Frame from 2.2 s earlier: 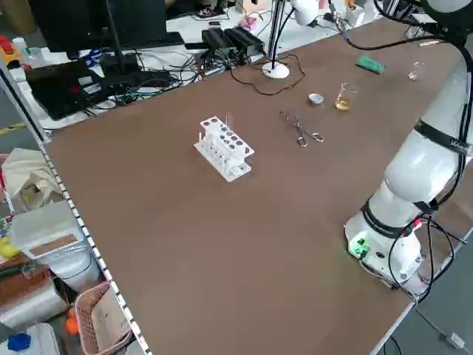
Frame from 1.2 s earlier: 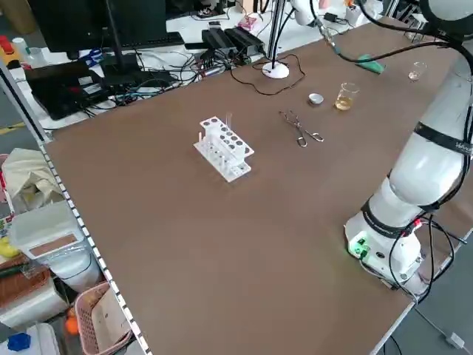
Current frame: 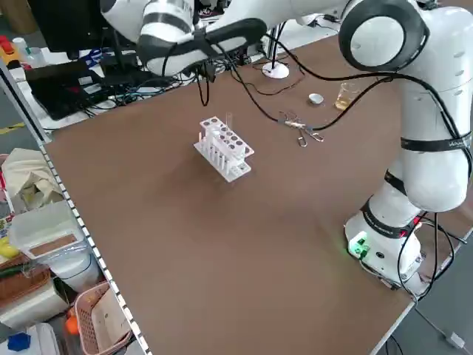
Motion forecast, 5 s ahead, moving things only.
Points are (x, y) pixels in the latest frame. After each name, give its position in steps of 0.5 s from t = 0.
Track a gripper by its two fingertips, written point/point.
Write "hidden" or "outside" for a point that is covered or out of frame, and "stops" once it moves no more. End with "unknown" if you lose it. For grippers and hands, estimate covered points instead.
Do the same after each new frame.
left gripper: (209, 38)/(232, 53) (213, 67)/(235, 82) (218, 96)/(238, 111) (221, 109)/(240, 125) (223, 113)/(242, 128) (225, 116)/(244, 132) (222, 118)/(241, 134) stops
right gripper: outside outside (405, 34)/(423, 43) (408, 41)/(426, 50) (412, 52)/(430, 61) (416, 64)/(435, 72) (415, 66)/(434, 75) (413, 66)/(432, 76) (412, 67)/(430, 76) stops

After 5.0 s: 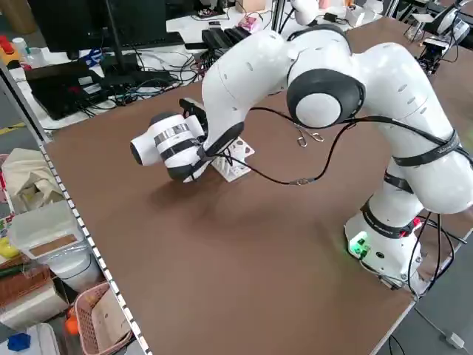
left gripper: (221, 115)/(239, 131) (222, 114)/(240, 130) (222, 112)/(240, 127) (222, 109)/(240, 123) (224, 109)/(238, 121) (225, 111)/(235, 119) (227, 112)/(234, 118) (228, 112)/(233, 117) (228, 106)/(233, 111) (228, 100)/(233, 105) (230, 94)/(235, 99)
right gripper: (412, 70)/(430, 79) (413, 71)/(431, 80) (413, 71)/(431, 81) (414, 72)/(432, 81) (413, 71)/(431, 81) (412, 71)/(430, 80) (409, 70)/(427, 80) (405, 70)/(423, 79) (400, 69)/(418, 78) (395, 68)/(413, 78) (389, 67)/(407, 77)

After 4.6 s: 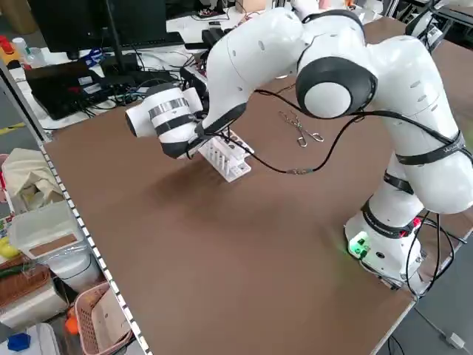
clear glass test tube: hidden hidden hidden hidden (278, 75) (289, 77) (299, 79) (311, 82) (322, 84) (331, 86) (334, 86)
left gripper: (228, 99)/(233, 104) (231, 93)/(236, 97) (241, 79)/(246, 84) (260, 68)/(265, 73) (283, 61)/(288, 65) (294, 64)/(299, 69) (305, 68)/(310, 72) (316, 73)/(321, 77) (326, 76)/(331, 80) (335, 78)/(340, 82) (339, 79)/(344, 83)
right gripper: (394, 68)/(412, 78) (388, 67)/(406, 76) (381, 68)/(397, 78) (374, 70)/(389, 81) (367, 72)/(380, 84) stops

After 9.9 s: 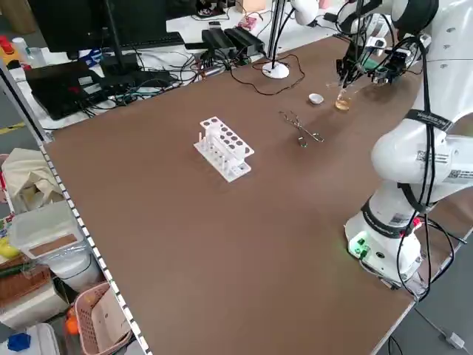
clear glass test tube: (341, 85) (342, 86) (343, 87) (342, 87) (341, 86) (341, 86) (342, 88) (342, 78) (341, 68) (341, 58) (324, 47)
left gripper: (344, 82)/(347, 88) (344, 83)/(347, 89) (344, 84)/(347, 90) (343, 84)/(346, 89) (342, 83)/(345, 89) (342, 83)/(345, 89) (343, 85)/(346, 91) (343, 75)/(346, 80) (342, 64)/(346, 69) (342, 54)/(347, 58) (328, 39)/(333, 43)

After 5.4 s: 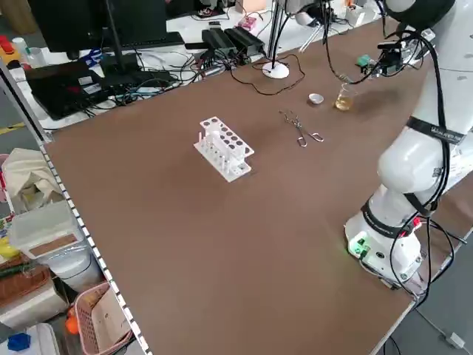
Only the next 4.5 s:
clear glass test tube: (311, 38) (291, 40) (270, 49) (249, 71) (239, 93) (230, 115) (225, 119) (222, 122) (220, 125) (220, 126)
left gripper: (316, 27)/(321, 31) (296, 27)/(301, 31) (273, 35)/(278, 40) (250, 57)/(255, 61) (239, 78)/(244, 82) (228, 99)/(234, 104) (223, 103)/(228, 107) (220, 106)/(225, 110) (218, 108)/(223, 113) (217, 110)/(223, 114)
right gripper: (356, 65)/(365, 78) (355, 65)/(364, 79) (355, 66)/(362, 81) (357, 68)/(364, 84) (367, 69)/(376, 84) (377, 70)/(387, 84) stops

